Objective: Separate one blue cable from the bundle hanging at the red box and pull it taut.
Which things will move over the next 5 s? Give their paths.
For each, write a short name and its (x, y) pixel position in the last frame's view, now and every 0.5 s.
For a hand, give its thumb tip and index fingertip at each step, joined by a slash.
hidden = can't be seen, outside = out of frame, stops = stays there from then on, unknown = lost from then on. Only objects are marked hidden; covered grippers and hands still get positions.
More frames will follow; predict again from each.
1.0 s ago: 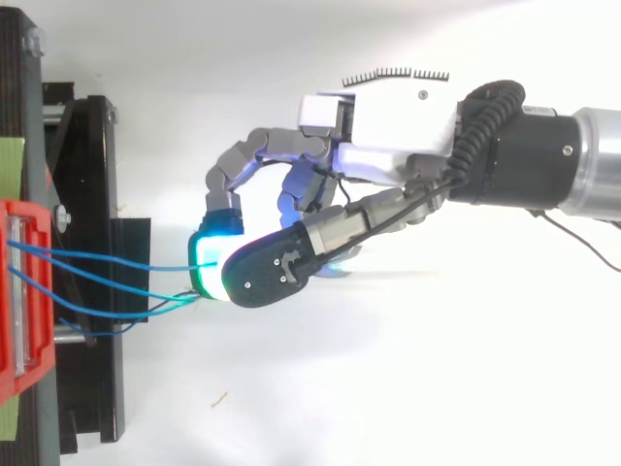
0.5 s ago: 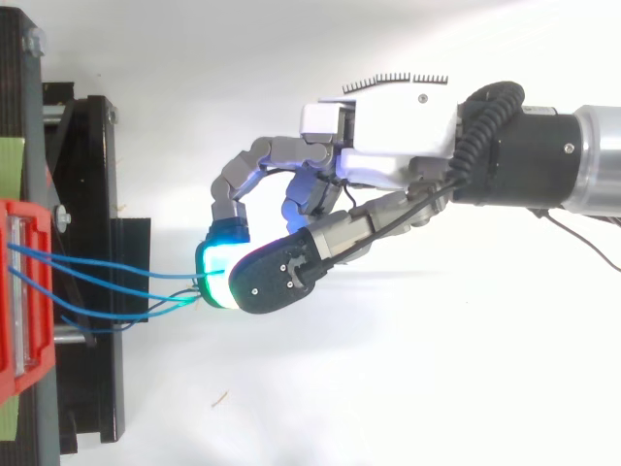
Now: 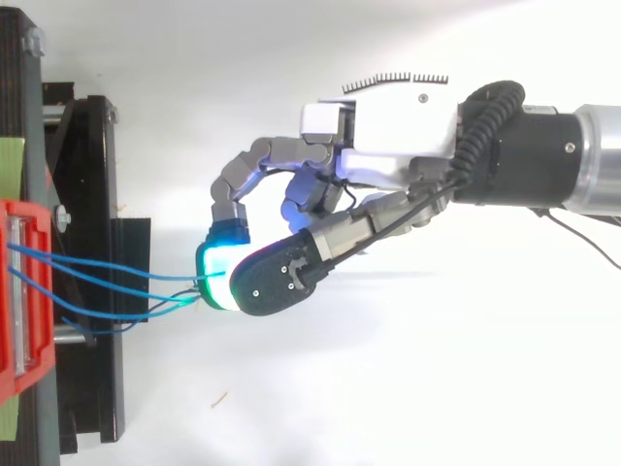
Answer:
blue cable: (116, 266) (134, 253) (152, 240) (155, 237) stops
robot hand: (235, 291)/(225, 299) (274, 280)/(259, 288) (313, 268)/(293, 277) (321, 265)/(300, 274) stops

